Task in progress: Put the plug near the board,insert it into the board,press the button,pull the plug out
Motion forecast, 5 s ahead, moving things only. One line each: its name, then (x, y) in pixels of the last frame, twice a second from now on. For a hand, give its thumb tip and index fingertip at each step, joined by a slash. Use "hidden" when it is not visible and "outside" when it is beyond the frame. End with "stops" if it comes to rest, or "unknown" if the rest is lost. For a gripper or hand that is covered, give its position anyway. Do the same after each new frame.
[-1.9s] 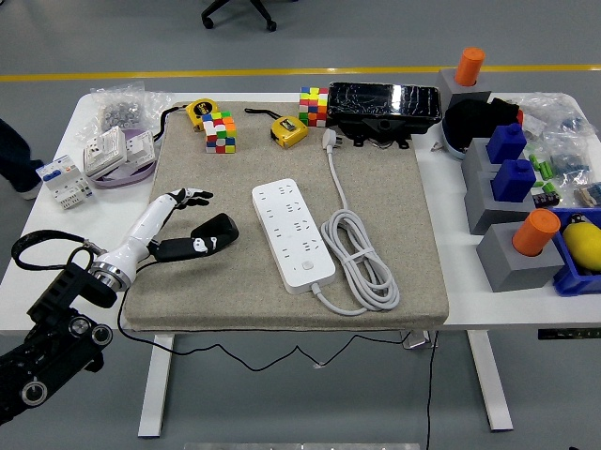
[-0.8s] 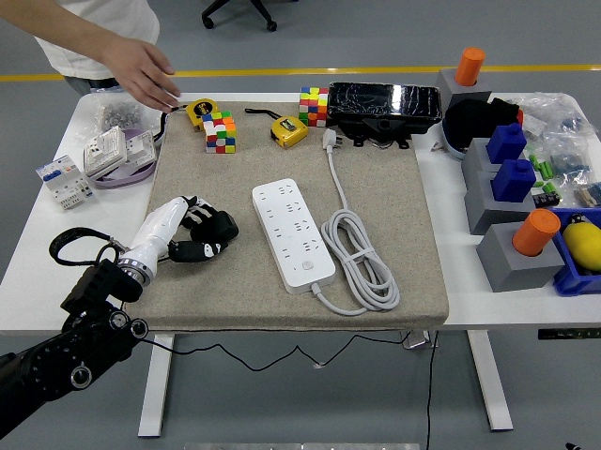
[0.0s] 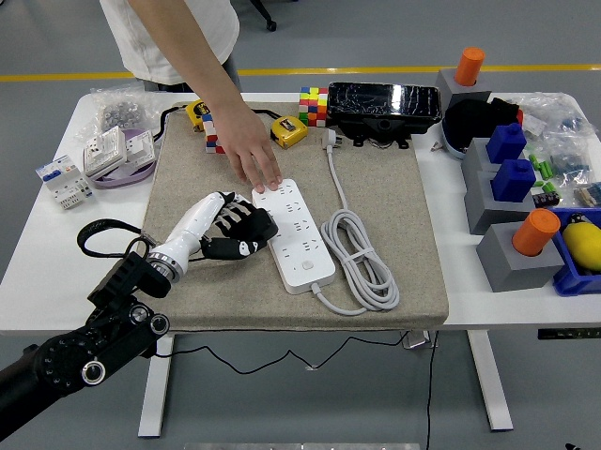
black power adapter plug: (254, 229) (262, 229) (256, 234) (257, 236) (257, 236) (258, 235) (262, 233) (270, 232) stops
left robot hand: (265, 243)/(255, 210) (272, 244)/(263, 209) (269, 249)/(260, 216) (265, 240)/(257, 188) (265, 248)/(256, 187) (274, 269)/(262, 214) (290, 266)/(278, 214) (305, 261)/(296, 211) (315, 257)/(305, 211) (322, 252)/(313, 207) (332, 261)/(327, 217)

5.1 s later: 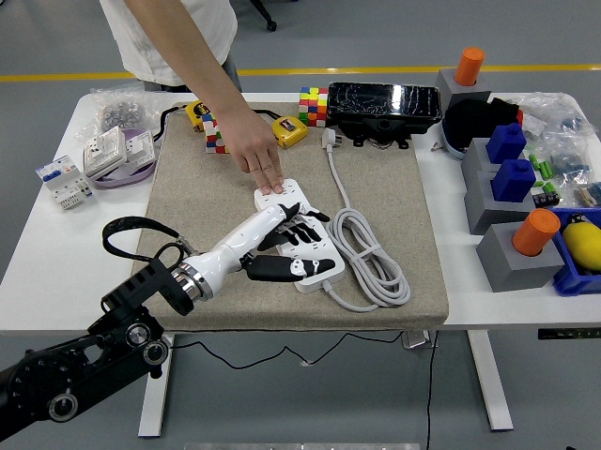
left robot hand: (334, 263)/(330, 219) (326, 304)/(324, 259) (325, 309)/(323, 262) (319, 311)/(320, 265) (333, 252)/(328, 219) (312, 220)/(304, 194) (316, 242)/(311, 211) (314, 300)/(317, 253) (314, 304)/(317, 256) (318, 270)/(317, 224) (303, 231)/(296, 197)

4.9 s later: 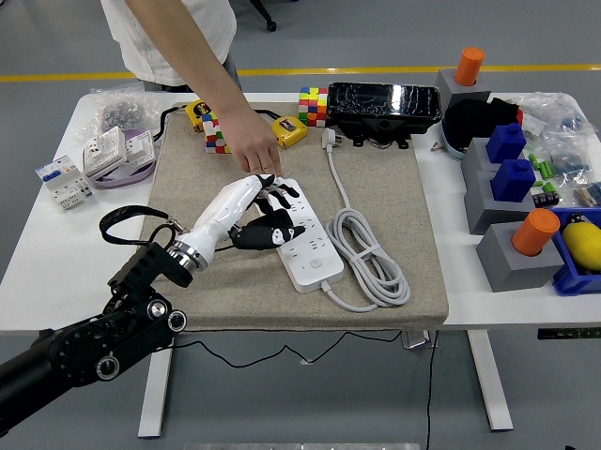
black power adapter plug: (271, 230) (271, 230) (272, 229) (262, 217) (234, 222) (216, 232) stops
left robot hand: (305, 229)/(299, 196) (292, 239)/(286, 202) (286, 243)/(280, 206) (276, 228)/(270, 195) (248, 233)/(241, 201) (232, 243)/(223, 203) (221, 214)/(202, 168) (216, 182)/(197, 148) (217, 166)/(203, 141) (222, 158)/(209, 134) (224, 160)/(212, 137)
human hand: (272, 158)/(284, 184) (272, 158)/(284, 184) (272, 158)/(284, 184) (272, 158)/(284, 184) (189, 77)/(196, 97) (141, 32)/(149, 45) outside outside outside outside outside
right robot hand: outside outside outside outside outside outside outside (573, 448)/(567, 439) (576, 446)/(571, 432) (581, 443)/(575, 426) (581, 445)/(575, 428)

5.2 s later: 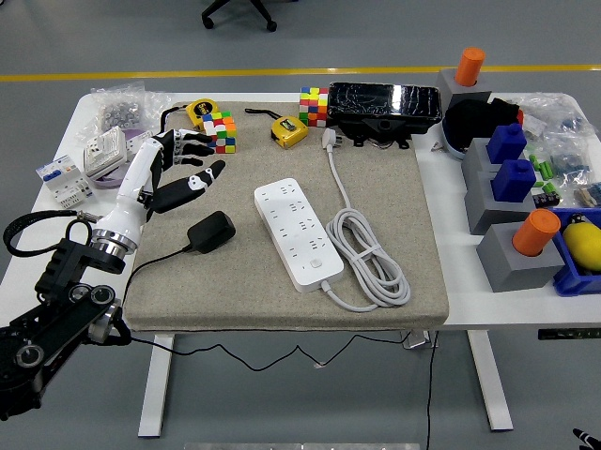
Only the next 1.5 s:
left robot hand: (224, 162)/(212, 140) (230, 165)/(219, 142) (236, 166)/(226, 143) (239, 165)/(229, 143)

